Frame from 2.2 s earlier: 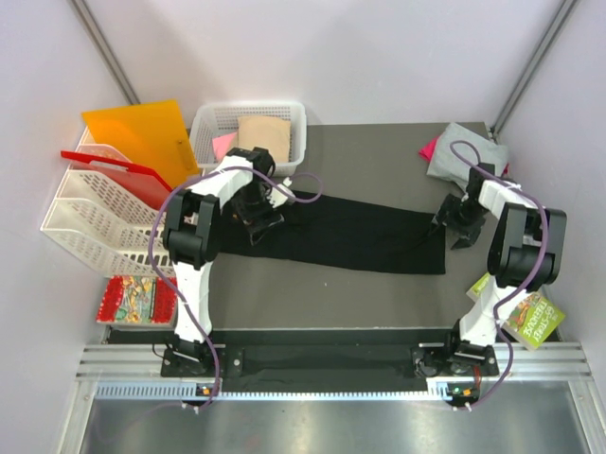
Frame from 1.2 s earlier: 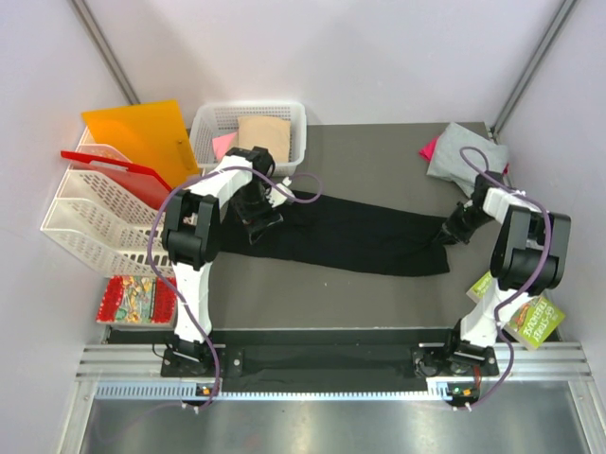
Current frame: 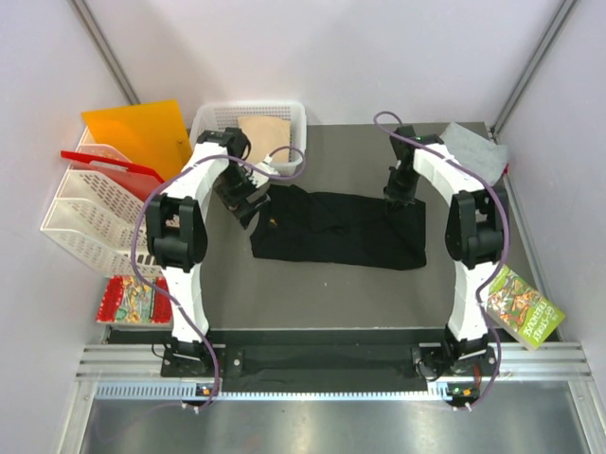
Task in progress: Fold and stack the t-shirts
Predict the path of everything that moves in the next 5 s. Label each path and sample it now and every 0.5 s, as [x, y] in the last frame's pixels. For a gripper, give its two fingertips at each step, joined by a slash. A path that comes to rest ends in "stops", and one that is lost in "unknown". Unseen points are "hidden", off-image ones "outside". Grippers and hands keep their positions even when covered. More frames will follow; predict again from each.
robot's right gripper: [389, 213]/[390, 213] [365, 210]/[366, 210] [346, 223]/[357, 224] [334, 215]/[354, 217] [376, 227]/[393, 236] [353, 246]/[369, 252] [345, 216]/[358, 224] [337, 218]/[346, 229] [356, 211]/[365, 223] [362, 250]/[371, 262] [372, 211]/[381, 223]

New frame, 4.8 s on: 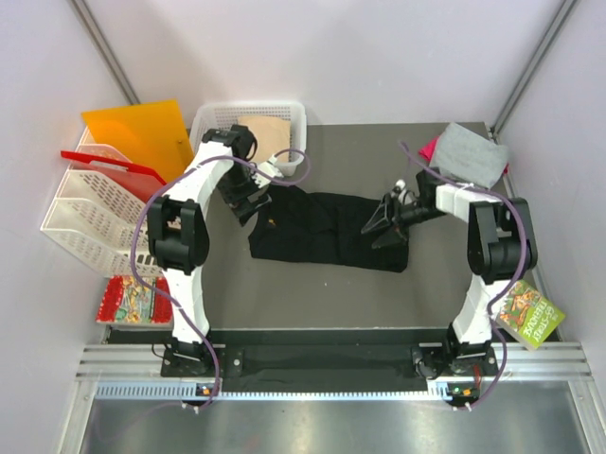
black t-shirt with daisy print: [328, 230] [328, 230] [328, 230] [325, 229] [323, 229] [330, 230] [334, 229] [346, 227] [362, 224] [366, 220] [359, 217]
robot's left gripper: [230, 204]/[243, 225] [237, 203]/[250, 224] [238, 204]/[251, 225] [239, 204]/[251, 225] [296, 183]/[304, 209] [318, 222]/[318, 222] [332, 225]/[332, 225] [345, 234]/[345, 234] [355, 223]/[355, 223] [372, 217]/[372, 217] [369, 224]/[369, 224]
robot's right gripper: [363, 232]/[373, 245] [403, 219]/[413, 232] [402, 232]/[412, 243] [378, 237]/[380, 238] [389, 233]/[390, 234] [397, 235]/[398, 236] [400, 231]/[401, 232] [410, 229]/[410, 229] [434, 227]/[435, 227] [422, 211]/[422, 212] [395, 186]/[396, 186]

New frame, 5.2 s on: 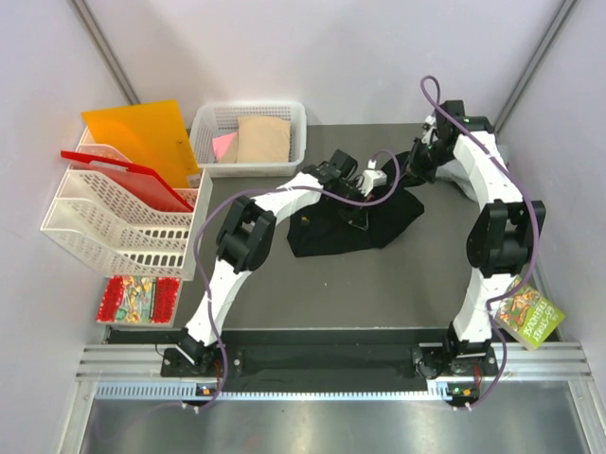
black t-shirt with daisy print: [356, 216] [348, 215] [344, 215] [359, 214] [353, 215] [340, 219] [329, 218] [322, 216] stops
robot's left gripper: [367, 228]/[367, 228] [363, 223]/[363, 223] [289, 189]/[289, 189] [298, 191]/[298, 191] [291, 203]/[291, 203] [277, 202]/[277, 202] [270, 205]/[270, 205] [269, 208]/[269, 208] [270, 210]/[270, 210] [281, 218]/[286, 220] [289, 224]/[294, 227]
robot's right gripper: [394, 187]/[394, 187] [375, 187]/[375, 187] [366, 193]/[367, 193] [415, 195]/[416, 195] [386, 191]/[387, 191] [334, 229]/[334, 229] [316, 223]/[317, 224] [294, 213]/[313, 219] [346, 182]/[363, 190] [350, 198]/[364, 204] [355, 164]/[368, 169]

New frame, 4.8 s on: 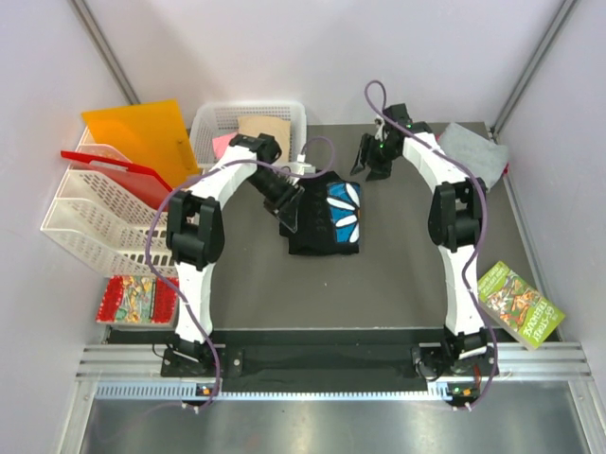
black t-shirt with daisy print: [322, 215] [322, 215] [318, 224] [311, 242] [313, 249] stops
robot's left gripper: [291, 227]/[296, 230] [291, 215]/[295, 219] [295, 218]/[299, 222] [285, 212]/[289, 217] [282, 206]/[286, 211] [279, 206]/[283, 211] [278, 206]/[283, 210] [268, 232]/[273, 236] [251, 239]/[262, 243] [257, 233]/[267, 235] [264, 231]/[270, 231]
robot's right gripper: [352, 175]/[366, 181] [350, 179]/[360, 183] [353, 193]/[359, 196] [357, 266]/[366, 266] [378, 184]/[399, 190] [334, 206]/[346, 214] [325, 218]/[334, 225] [321, 219]/[325, 221] [322, 214]/[322, 214] stops

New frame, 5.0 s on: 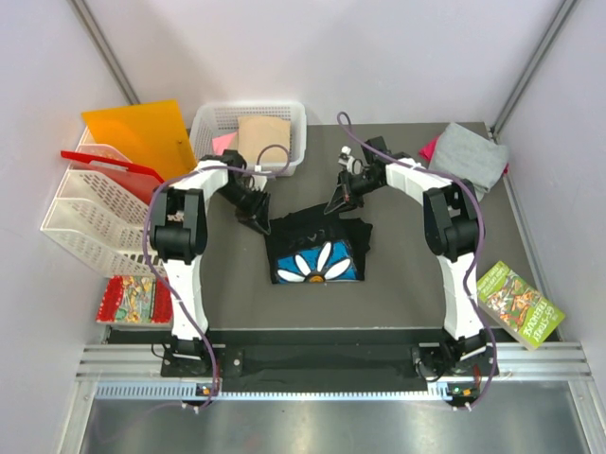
black t-shirt with daisy print: [316, 246] [317, 246] [318, 245] [322, 249] [328, 247] [332, 245] stops
robot's left gripper: [263, 232]/[269, 232] [273, 221]/[273, 221] [275, 218]/[275, 218] [296, 210]/[296, 210] [298, 210]/[298, 210] [297, 211]/[297, 211] [286, 216]/[302, 221] [265, 190]/[285, 197] [258, 186]/[278, 192] [268, 185]/[283, 190] [322, 230]/[328, 242]
robot's right gripper: [325, 214]/[325, 214] [325, 214]/[325, 214] [331, 214]/[331, 214] [342, 229]/[342, 229] [363, 219]/[364, 219] [361, 221]/[361, 222] [356, 213]/[366, 218] [363, 189]/[376, 194] [331, 229]/[340, 235] [332, 232]/[340, 239] [348, 182]/[358, 188]

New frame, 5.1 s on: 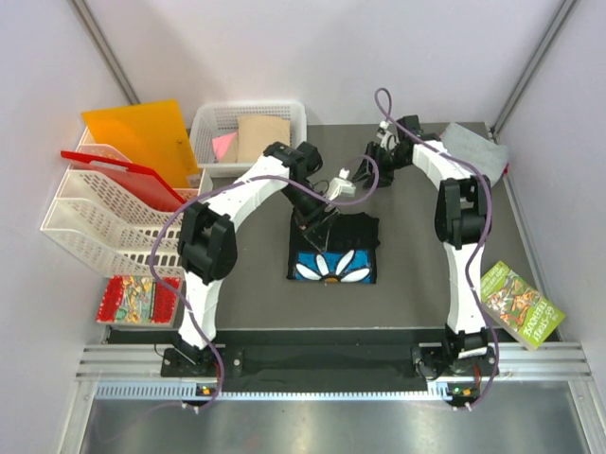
black t-shirt with daisy print: [332, 246] [332, 247] [332, 247] [328, 242] [327, 243] [326, 244] [325, 245] [321, 247] [317, 248] [311, 247] [309, 246]
robot's left gripper: [320, 240]/[325, 250] [315, 271]/[315, 271] [300, 284]/[300, 284] [280, 245]/[280, 245] [282, 220]/[282, 220] [296, 228]/[296, 228] [298, 238]/[298, 238] [288, 251]/[288, 251] [284, 258]/[284, 258] [284, 267]/[284, 267] [285, 267]/[285, 267]
robot's right gripper: [352, 182]/[362, 188] [358, 194]/[366, 200] [355, 223]/[363, 229] [347, 255]/[356, 259] [360, 242]/[376, 249] [346, 219]/[357, 230] [335, 234]/[343, 243] [331, 236]/[340, 244] [328, 235]/[336, 244] [323, 234]/[331, 242] [315, 234]/[320, 241]

